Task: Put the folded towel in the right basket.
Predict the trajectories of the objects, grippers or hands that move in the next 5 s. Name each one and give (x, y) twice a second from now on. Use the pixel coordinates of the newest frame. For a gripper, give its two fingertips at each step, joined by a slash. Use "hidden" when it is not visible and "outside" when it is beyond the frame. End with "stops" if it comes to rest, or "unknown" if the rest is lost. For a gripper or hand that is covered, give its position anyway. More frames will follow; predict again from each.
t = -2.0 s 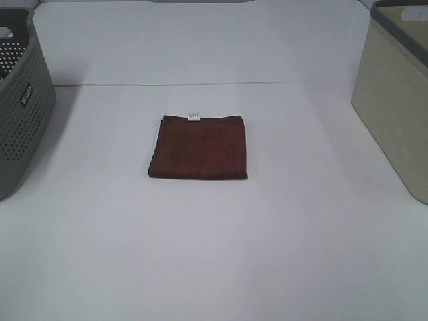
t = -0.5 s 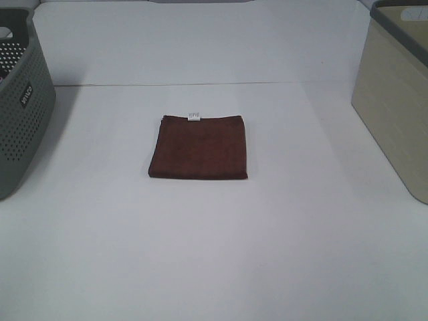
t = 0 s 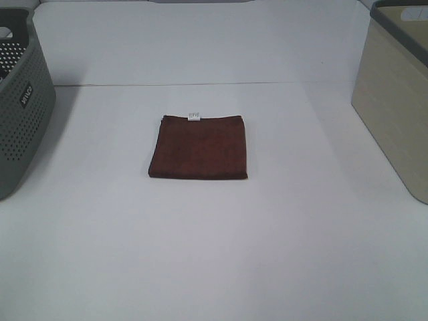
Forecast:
black robot gripper: outside outside outside outside outside outside outside (265, 128)/(310, 127) (256, 137)/(295, 138) (240, 131)/(271, 145) (228, 137)/(257, 154)

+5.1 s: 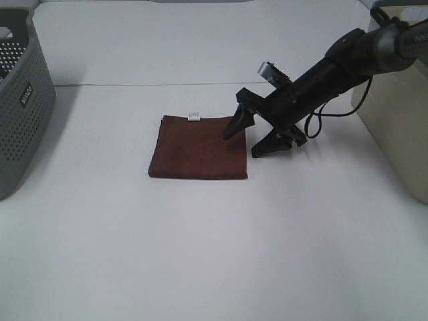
folded brown towel: (199, 147) (179, 147) (172, 146) (169, 145) (171, 135) (190, 112) (236, 77) (281, 41) (336, 17) (400, 4) (418, 31)
black robot gripper: (225, 138)/(253, 156) (196, 149)/(213, 156) (199, 151)/(202, 152) (187, 130)/(191, 132) (180, 100)/(183, 103) (181, 84)/(184, 87) outside outside outside outside outside

